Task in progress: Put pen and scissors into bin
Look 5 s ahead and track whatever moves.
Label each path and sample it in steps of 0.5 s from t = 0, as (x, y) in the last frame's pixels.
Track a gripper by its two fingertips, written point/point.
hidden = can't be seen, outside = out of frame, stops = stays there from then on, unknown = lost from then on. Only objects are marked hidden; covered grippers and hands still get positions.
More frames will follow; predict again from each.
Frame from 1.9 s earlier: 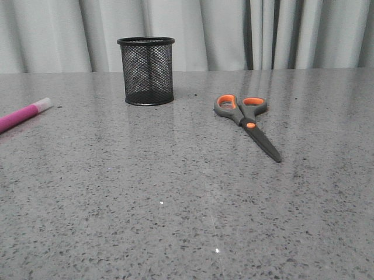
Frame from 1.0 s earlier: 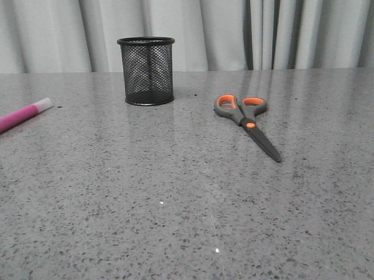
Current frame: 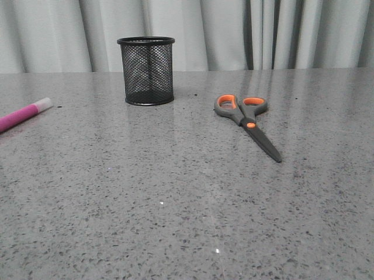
pink pen with white cap: (22, 116) (22, 116) (22, 116) (22, 116) (22, 116) (22, 116) (22, 116) (31, 96) (75, 4) (125, 7) (142, 35)
left gripper: outside outside outside outside outside (16, 99)/(1, 96) (27, 115)/(4, 111) (25, 119)/(14, 114) outside outside outside

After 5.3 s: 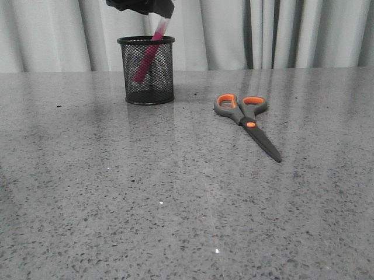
pink pen with white cap: (151, 51) (151, 61) stops
grey and orange scissors: (248, 121) (248, 121) (248, 121) (248, 121) (248, 121) (249, 121) (250, 95) (222, 17) (176, 5) (167, 16) (157, 26)
right gripper: outside outside outside outside outside (231, 122)/(260, 119) (235, 96)/(253, 93) (224, 16)/(240, 15) outside outside outside

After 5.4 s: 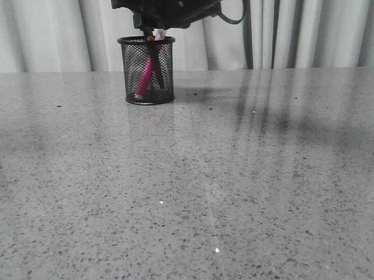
pink pen with white cap: (151, 62) (141, 58) stops
grey and orange scissors: (150, 35) (133, 43) stops
right gripper: (138, 27)/(154, 26) (134, 29)/(164, 29) outside outside outside outside outside outside outside outside outside

